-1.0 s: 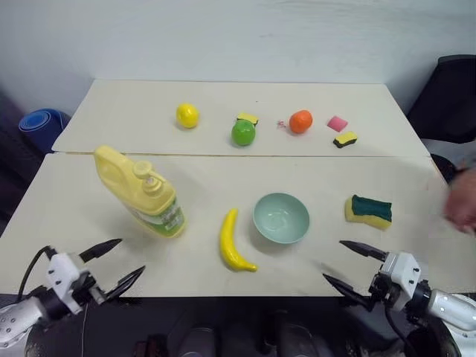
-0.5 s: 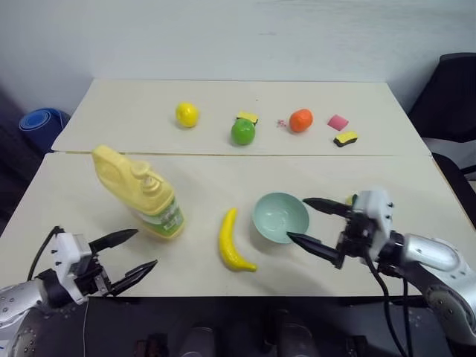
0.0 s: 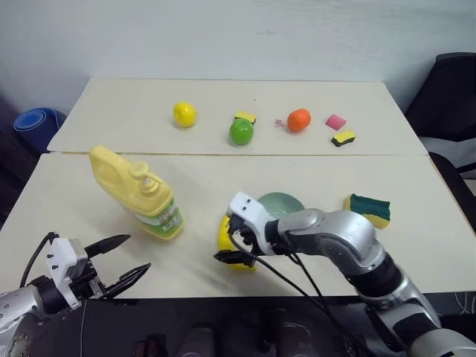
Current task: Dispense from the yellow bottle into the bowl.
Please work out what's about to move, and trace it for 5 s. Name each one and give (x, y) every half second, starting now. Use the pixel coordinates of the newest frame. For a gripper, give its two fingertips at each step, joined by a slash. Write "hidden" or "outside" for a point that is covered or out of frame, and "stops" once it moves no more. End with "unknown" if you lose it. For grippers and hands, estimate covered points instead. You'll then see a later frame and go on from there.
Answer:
yellow banana: (229, 243) (225, 241) (299, 208) (373, 175) (392, 190) (395, 202) (399, 205) (393, 202) (396, 203) (388, 199) (388, 199)
light green bowl: (279, 219) (273, 216) (275, 216) (277, 216) (277, 216) (277, 216) (280, 214) (268, 210) (225, 203) (196, 199) (191, 200)
left gripper: (131, 236)/(151, 263) (131, 244)/(150, 272) (152, 234)/(170, 264) (173, 223)/(190, 256) (168, 225)/(185, 256) (144, 235)/(161, 264) (148, 233)/(165, 263) (123, 228)/(140, 245) (100, 125)/(104, 130) (150, 146)/(152, 150) (155, 148)/(157, 152)
right gripper: (225, 229)/(213, 256) (218, 241)/(213, 257) (299, 212)/(293, 225) (381, 183)/(372, 193) (398, 191)/(387, 199) (319, 218)/(315, 254) (279, 224)/(274, 242) (263, 225)/(256, 234) (234, 228)/(234, 239) (207, 223)/(208, 235) (201, 224)/(203, 236)

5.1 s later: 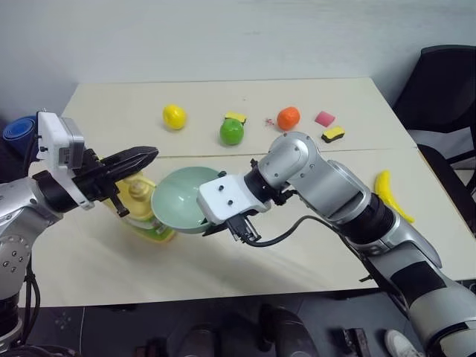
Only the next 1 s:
light green bowl: (190, 200) (187, 198) (252, 205)
left gripper: (156, 148)/(158, 152) (158, 160)/(160, 164) (92, 204)/(95, 208)
right gripper: (200, 225)/(202, 236) (198, 221)/(199, 233) (243, 220)/(247, 239)

